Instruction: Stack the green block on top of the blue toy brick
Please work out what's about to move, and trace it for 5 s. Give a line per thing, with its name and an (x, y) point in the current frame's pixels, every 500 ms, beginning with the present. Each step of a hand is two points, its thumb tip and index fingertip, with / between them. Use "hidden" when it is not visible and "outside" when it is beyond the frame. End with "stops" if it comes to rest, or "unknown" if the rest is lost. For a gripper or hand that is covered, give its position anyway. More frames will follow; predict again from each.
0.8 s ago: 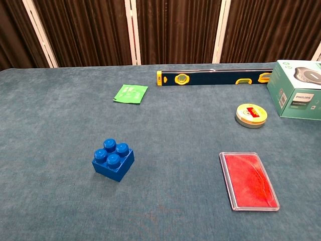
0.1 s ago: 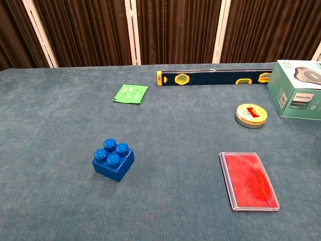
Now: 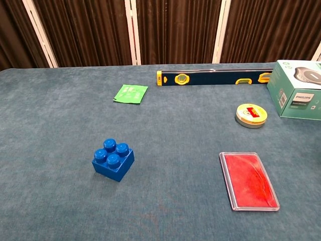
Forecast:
green toy block: hidden hidden hidden (302, 133) (240, 133) (147, 141) (112, 146) (109, 147) (111, 152) (113, 148) (114, 146)
white five-fingered robot hand: outside (320, 146)/(313, 129) outside (313, 151)/(281, 122) (256, 150)/(215, 128) (164, 153)/(122, 141) (127, 157)/(89, 147) (122, 158)/(85, 148) (124, 162)/(88, 153) (131, 155)/(68, 136) (181, 115)/(111, 82)

